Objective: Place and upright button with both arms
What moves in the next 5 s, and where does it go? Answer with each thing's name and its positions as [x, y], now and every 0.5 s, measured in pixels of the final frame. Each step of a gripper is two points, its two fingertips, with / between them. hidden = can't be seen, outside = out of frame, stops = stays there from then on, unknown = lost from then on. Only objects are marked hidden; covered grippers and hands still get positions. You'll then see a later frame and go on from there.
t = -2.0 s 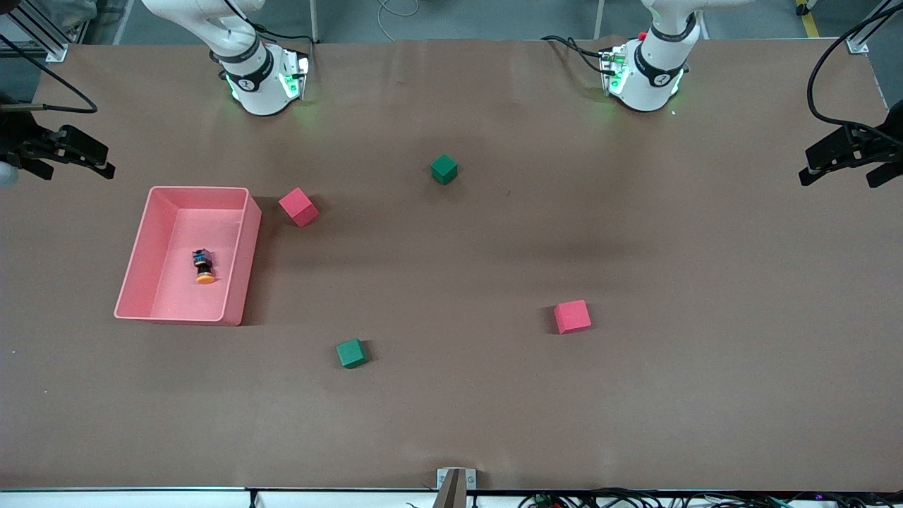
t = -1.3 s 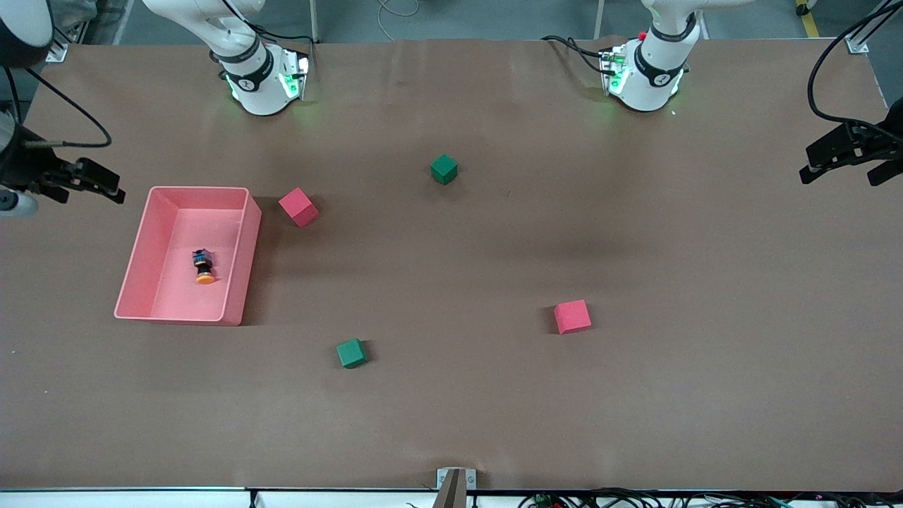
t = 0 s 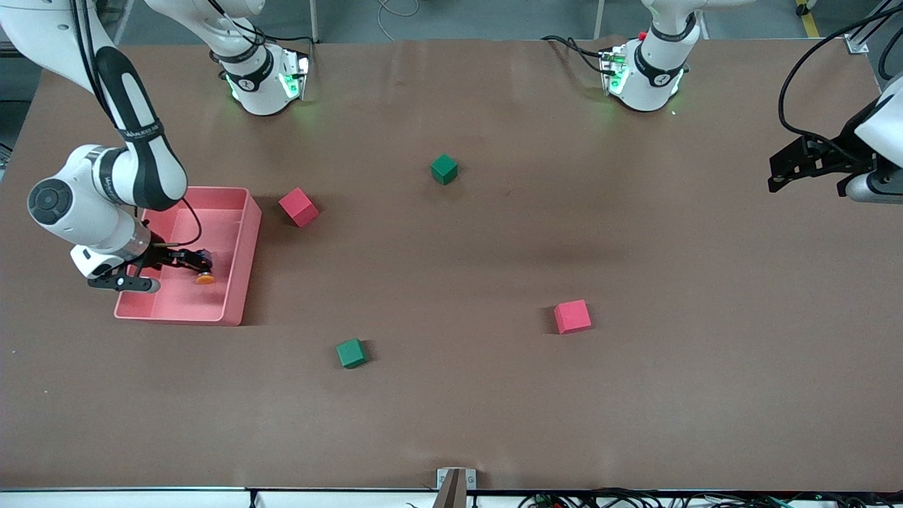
black push button with orange cap: [203, 267] [203, 267] [203, 267] [203, 267] [203, 267] [193, 261] [181, 241] [311, 230] hidden hidden hidden
robot's left gripper: [772, 188]/[836, 191] [772, 187]/[835, 191] [772, 187]/[835, 191] [772, 186]/[836, 190] [775, 187]/[838, 190] [775, 187]/[838, 191] [772, 187]/[836, 191] [768, 187]/[831, 191] [758, 200]/[819, 205] [716, 228]/[773, 232] [713, 234]/[769, 237]
robot's right gripper: [159, 265]/[196, 268] [170, 272]/[206, 273] [184, 275]/[218, 276] [189, 277]/[218, 278] [198, 280]/[213, 280] [189, 275]/[205, 275] [179, 257]/[197, 256] [306, 246]/[324, 250] [411, 255]/[427, 261] [441, 269]/[457, 272] [446, 274]/[469, 276]

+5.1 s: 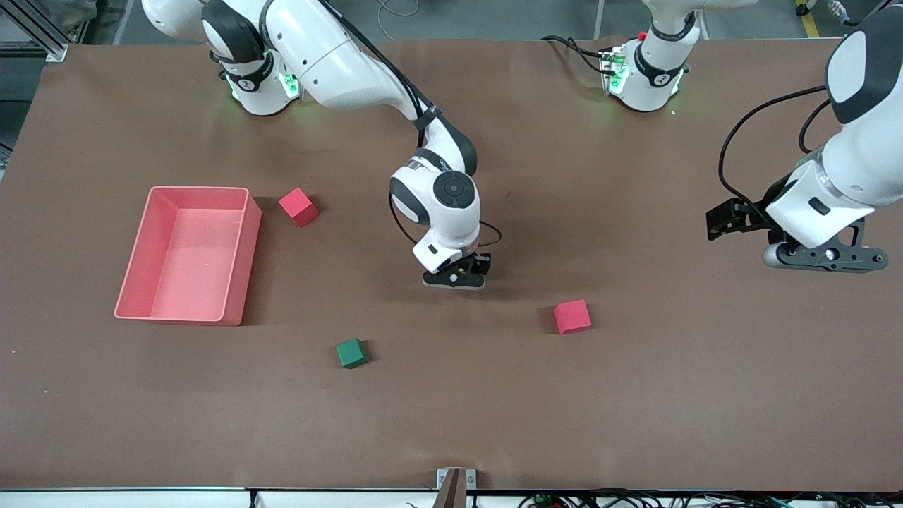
robot's left gripper: [711, 235]/[767, 239] [669, 260]/[722, 262] [629, 283]/[679, 283] [588, 279]/[636, 278] [506, 272]/[549, 266] [452, 268]/[490, 263] [434, 268]/[470, 263] [435, 270]/[468, 265] [441, 270]/[463, 267] [447, 271]/[461, 269] [466, 286]/[479, 282]
robot's right gripper: [444, 275]/[471, 277] [410, 276]/[451, 283] [310, 242]/[359, 255] [156, 216]/[215, 222] [84, 194]/[144, 200] [33, 192]/[94, 196] [27, 192]/[84, 192] [39, 190]/[96, 189] [41, 190]/[98, 189] [46, 191]/[102, 189] [51, 191]/[108, 188]

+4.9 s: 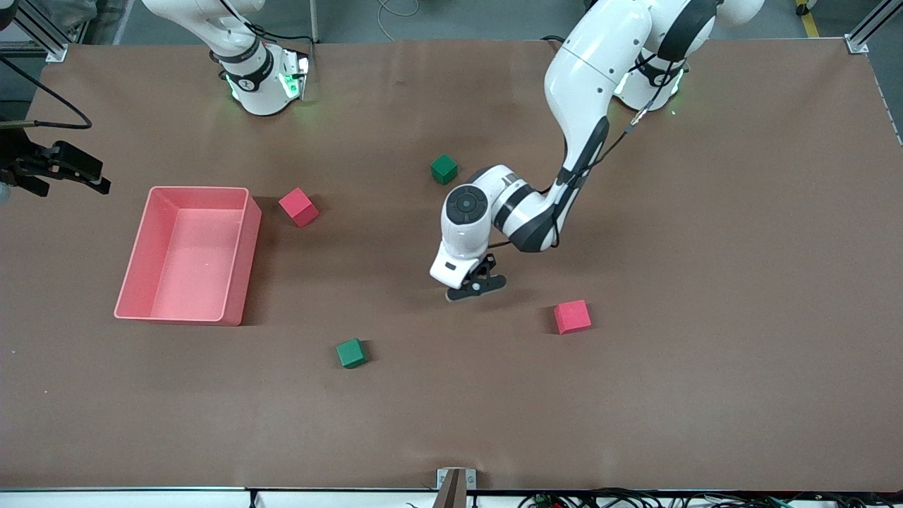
black push button with orange cap: hidden hidden hidden hidden [706, 288] [740, 290] [747, 285] stops
robot's left gripper: [456, 283]/[469, 279] [504, 286]/[517, 279] [575, 295]/[584, 283] [649, 300]/[652, 285] [713, 295]/[713, 280] [758, 306]/[756, 292] [757, 293]/[756, 280] [759, 291]/[758, 278] [759, 290]/[759, 277] [758, 295]/[758, 271] [757, 299]/[757, 263]
robot's right gripper: [49, 191]/[106, 189] [56, 191]/[112, 188] [62, 192]/[118, 188] stops

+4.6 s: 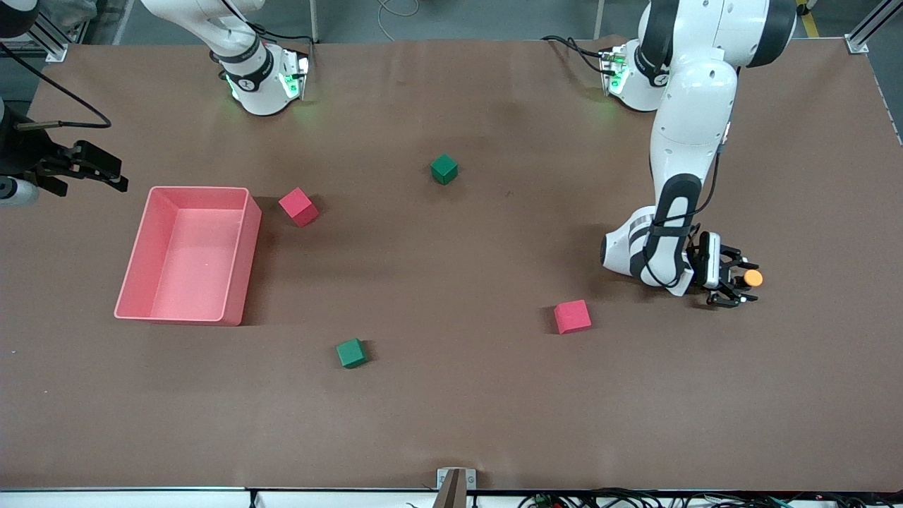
robot's left gripper: [757, 297]/[757, 269] [758, 298]/[758, 262] [763, 298]/[763, 262] [779, 307]/[781, 266] [776, 321]/[787, 275] [767, 324]/[794, 282] [743, 306]/[782, 275] [732, 274]/[777, 249] [737, 262]/[788, 248] [742, 248]/[797, 241] [759, 217]/[817, 215]

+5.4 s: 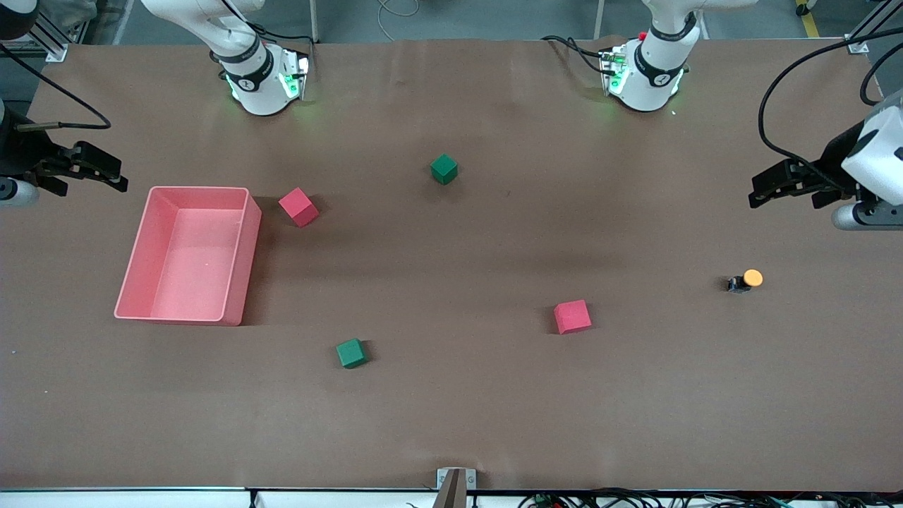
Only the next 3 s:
robot's left gripper: [753, 203]/[811, 203] [756, 177]/[816, 182] [773, 145]/[837, 146] [779, 140]/[844, 142] [763, 136]/[825, 139] [763, 136]/[825, 138] [769, 136]/[833, 137]

